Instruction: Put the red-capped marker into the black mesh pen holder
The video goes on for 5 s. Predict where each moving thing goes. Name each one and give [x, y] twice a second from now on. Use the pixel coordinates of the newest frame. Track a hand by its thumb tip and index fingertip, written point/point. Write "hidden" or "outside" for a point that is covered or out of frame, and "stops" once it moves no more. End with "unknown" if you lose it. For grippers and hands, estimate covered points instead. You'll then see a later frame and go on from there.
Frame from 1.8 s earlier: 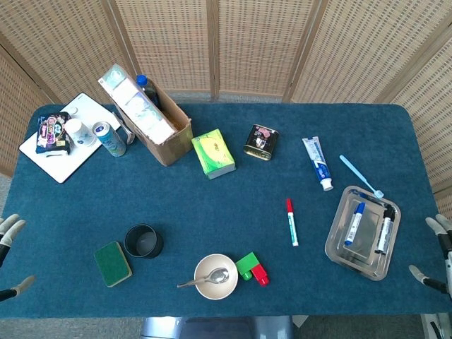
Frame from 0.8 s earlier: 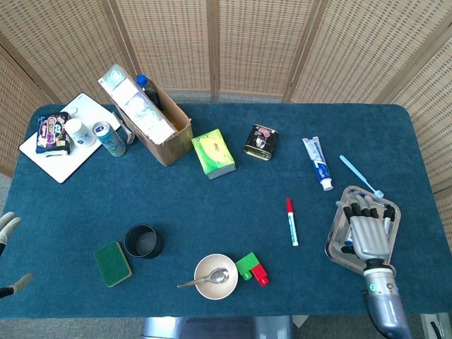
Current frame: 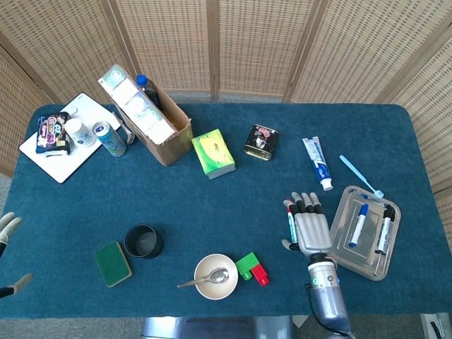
red-capped marker: [292, 222] [292, 222] [292, 222] [293, 222] [296, 221] [299, 221] [299, 222] [299, 224] [299, 222] [297, 218] [301, 209]
left robot hand: [31, 275]/[20, 219] [31, 274]/[21, 218] [33, 275]/[23, 219] [35, 276]/[26, 220] [37, 277]/[28, 221] [37, 277]/[29, 222] [35, 277]/[27, 221] [35, 277]/[26, 221] [36, 277]/[28, 221] [38, 276]/[30, 220] [62, 268]/[62, 214]
right robot hand: [283, 241]/[285, 201] [274, 245]/[273, 206] [280, 245]/[278, 206] [294, 243]/[294, 204] [302, 240]/[303, 203] [304, 237]/[304, 203] [295, 236]/[297, 209] [294, 234]/[297, 216] [298, 226]/[300, 218] [295, 222]/[297, 214] [299, 214]/[302, 205]

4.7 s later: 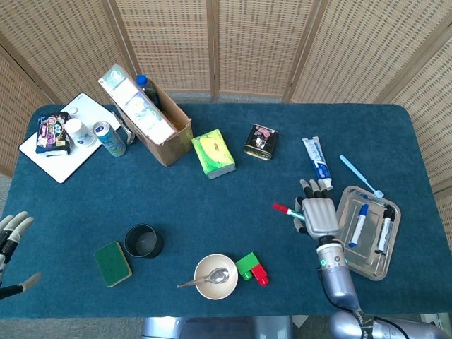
red-capped marker: [297, 215] [304, 205] [310, 199] [316, 197] [322, 195] [329, 192] [337, 189] [341, 188] [341, 192] [332, 198] [310, 208]
black mesh pen holder: [143, 242] [143, 242] [143, 242] [143, 241] [148, 237] [180, 221] [217, 217] [227, 217] stops
left robot hand: [40, 274]/[32, 218] [80, 262]/[88, 210] [112, 263]/[129, 214] [135, 262]/[153, 219] [148, 254]/[162, 218] [181, 238]/[194, 202] [219, 231]/[232, 198] [223, 233]/[239, 195] [194, 228]/[212, 179] [106, 225]/[114, 173] [43, 251]/[37, 198]
right robot hand: [295, 219]/[297, 210] [303, 209]/[305, 200] [309, 205]/[311, 195] [315, 202]/[317, 193] [320, 200]/[323, 191] [328, 197]/[331, 188] [337, 194]/[339, 184] [342, 194]/[345, 185] [341, 198]/[343, 188] [332, 204]/[334, 194] [311, 214]/[311, 204]

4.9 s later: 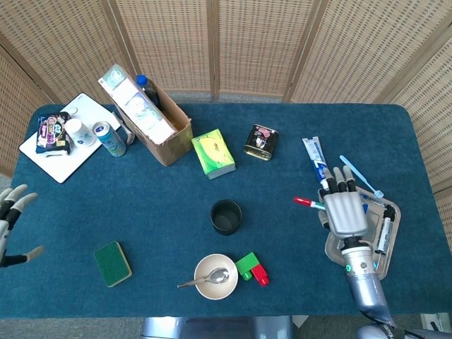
red-capped marker: [320, 206] [283, 213] [255, 213] [256, 203] [250, 209] [250, 210] [236, 216] [230, 218] stops
left robot hand: [42, 248]/[37, 195] [44, 259]/[39, 206] [42, 258]/[34, 205] [40, 258]/[34, 205] [40, 258]/[33, 205] [38, 257]/[32, 204] [38, 257]/[30, 203] [37, 257]/[29, 203] [38, 260]/[32, 205] [42, 262]/[37, 208] [45, 265]/[41, 211]
right robot hand: [321, 212]/[321, 202] [286, 219]/[282, 208] [272, 214]/[249, 208] [263, 209]/[249, 201] [255, 214]/[244, 206] [254, 215]/[246, 207] [250, 219]/[238, 207] [246, 219]/[232, 209] [254, 213]/[239, 179] [314, 209]/[308, 167] [369, 212]/[373, 164]

